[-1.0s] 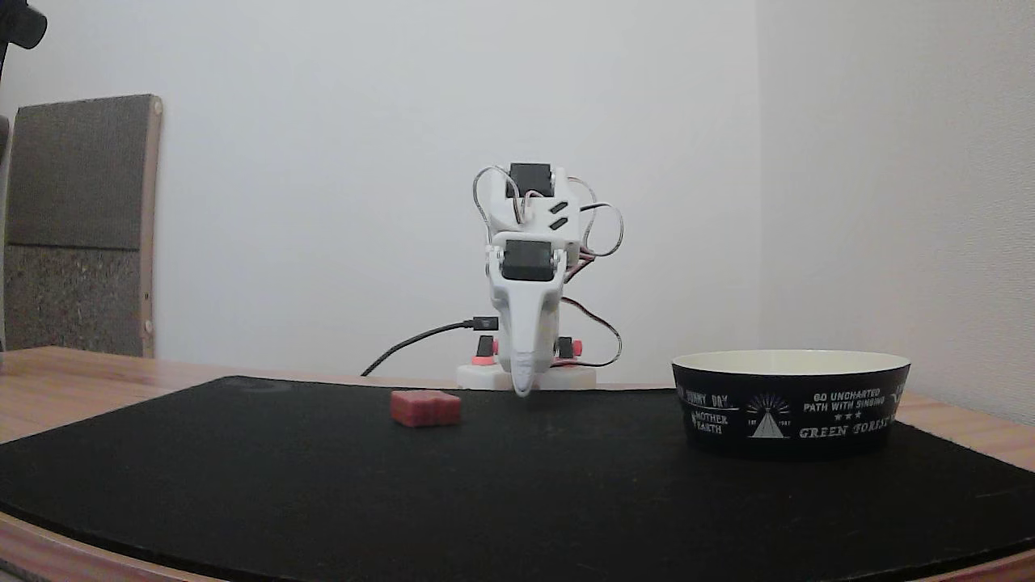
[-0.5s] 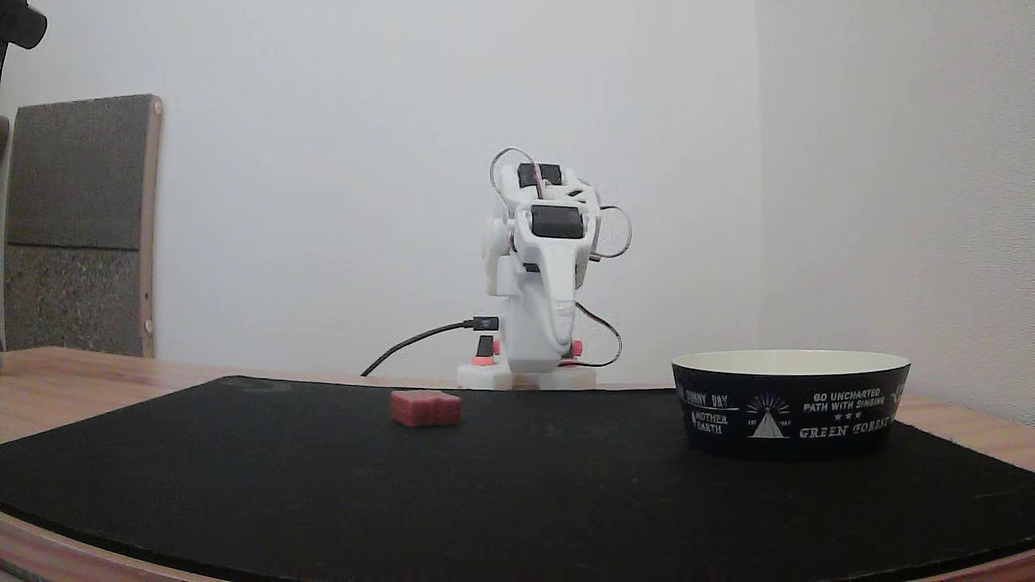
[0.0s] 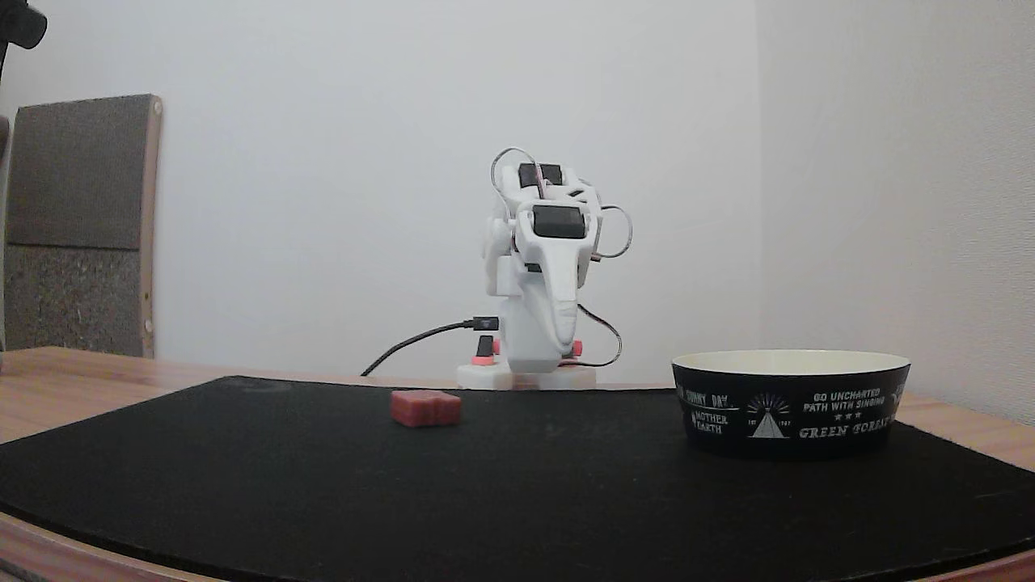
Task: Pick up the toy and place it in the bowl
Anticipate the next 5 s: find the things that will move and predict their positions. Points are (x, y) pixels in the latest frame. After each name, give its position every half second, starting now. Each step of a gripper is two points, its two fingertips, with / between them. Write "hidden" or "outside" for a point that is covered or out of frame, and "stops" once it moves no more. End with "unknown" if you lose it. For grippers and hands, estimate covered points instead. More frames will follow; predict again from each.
red toy block: (425, 407) (425, 407) (425, 407) (425, 407) (425, 407) (425, 407) (425, 407) (424, 407) (417, 404) (574, 304) (754, 276)
white robot gripper: (564, 344)/(561, 352) (564, 344)/(561, 352) (568, 284)/(555, 347) (508, 259)/(493, 323) (419, 311)/(373, 320) (415, 368)/(368, 366) (448, 405)/(397, 396) (448, 419)/(399, 406) (427, 419)/(399, 406) (584, 306)/(563, 310) (781, 266)/(733, 314)

